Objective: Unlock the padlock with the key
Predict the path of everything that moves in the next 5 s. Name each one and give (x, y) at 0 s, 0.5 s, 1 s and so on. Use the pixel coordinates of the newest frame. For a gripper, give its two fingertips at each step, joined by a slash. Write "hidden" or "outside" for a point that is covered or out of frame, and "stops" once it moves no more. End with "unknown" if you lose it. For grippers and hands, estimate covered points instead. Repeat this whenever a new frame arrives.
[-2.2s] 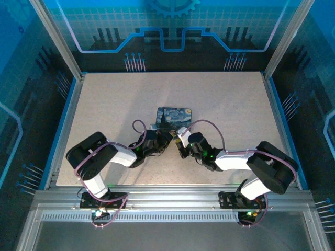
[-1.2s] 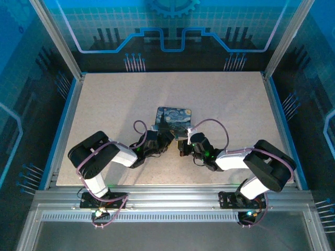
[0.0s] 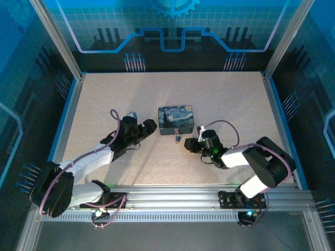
small blue padlock: (178, 138) (178, 137) (178, 136) (179, 134) (179, 134) (178, 134) (178, 134) (178, 134) (178, 133) (180, 132) (184, 131)
small silver key: (177, 143) (177, 142) (176, 141) (176, 139) (176, 139) (176, 139) (176, 139) (175, 138) (174, 136) (176, 136) (180, 134)
robot's left gripper: (144, 132)/(154, 124) (149, 125)/(159, 119) (153, 125)/(162, 120) (155, 126)/(163, 122) stops
robot's right gripper: (185, 141)/(188, 142) (185, 134)/(194, 134) (181, 128)/(189, 128) (183, 125)/(190, 125) (181, 132)/(187, 131) (180, 131)/(184, 131) (178, 130)/(182, 130) (179, 130)/(181, 130) (180, 130)/(180, 130) (182, 130)/(182, 130) (187, 129)/(187, 129)

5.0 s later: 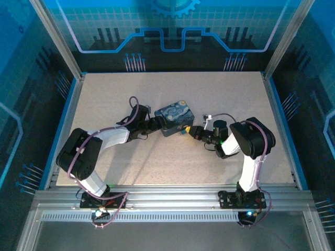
small blue padlock: (184, 131) (189, 137) (194, 143) (196, 155) stops
small silver key: (180, 134) (185, 141) (191, 148) (193, 159) stops
robot's left gripper: (154, 128)/(163, 123) (148, 125)/(160, 120) (129, 128)/(144, 122) (128, 129)/(143, 124) (128, 130)/(143, 125) (123, 127)/(139, 121) (105, 121)/(124, 116) (101, 124)/(121, 120) (106, 124)/(124, 122) (109, 117)/(127, 117) (108, 116)/(125, 116)
robot's right gripper: (187, 129)/(187, 129) (192, 126)/(192, 126) (197, 139)/(197, 139) (198, 152)/(199, 152) (197, 150)/(200, 150) (204, 133)/(211, 134) (220, 120)/(235, 123) (222, 122)/(240, 123) (215, 120)/(232, 117) stops

